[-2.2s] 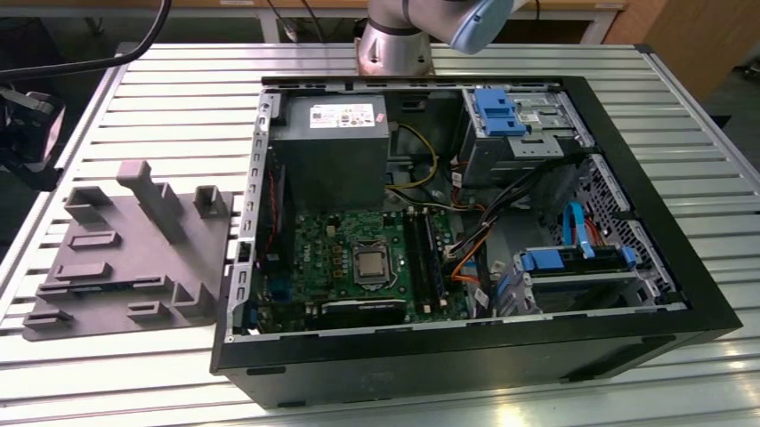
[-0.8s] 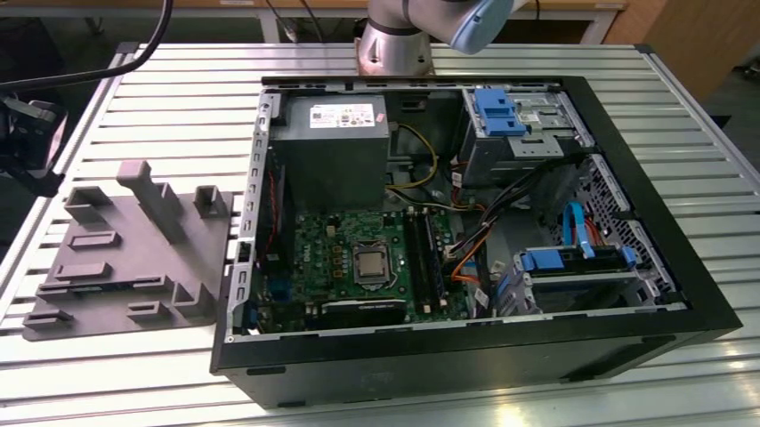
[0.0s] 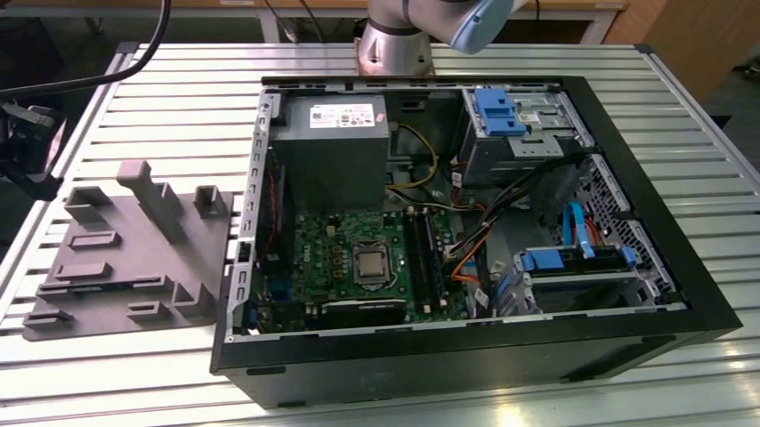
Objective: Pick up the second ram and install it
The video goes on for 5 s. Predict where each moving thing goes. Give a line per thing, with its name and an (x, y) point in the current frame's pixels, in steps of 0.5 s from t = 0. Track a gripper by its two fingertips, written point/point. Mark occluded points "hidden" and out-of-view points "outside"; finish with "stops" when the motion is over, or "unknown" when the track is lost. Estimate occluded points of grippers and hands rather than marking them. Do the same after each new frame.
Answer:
gripper: (52, 202)/(51, 202) (51, 204)/(50, 204) (51, 207)/(50, 207) (51, 210)/(51, 210) (51, 213)/(51, 213) (51, 215)/(51, 215) (51, 217)/(51, 217) (51, 219)/(51, 219) (51, 222)/(51, 222) stops

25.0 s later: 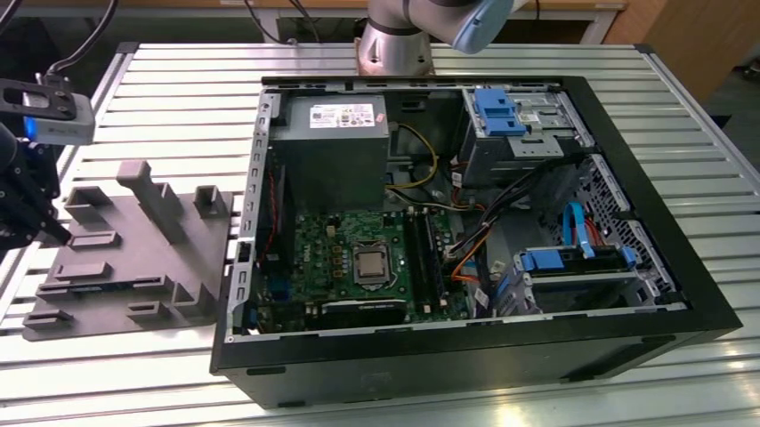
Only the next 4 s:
gripper: (61, 249)/(61, 249) (62, 251)/(61, 251) (62, 253)/(61, 254) (62, 256)/(62, 256) (63, 258)/(62, 259) (63, 260)/(63, 261) (64, 262)/(64, 262) stops

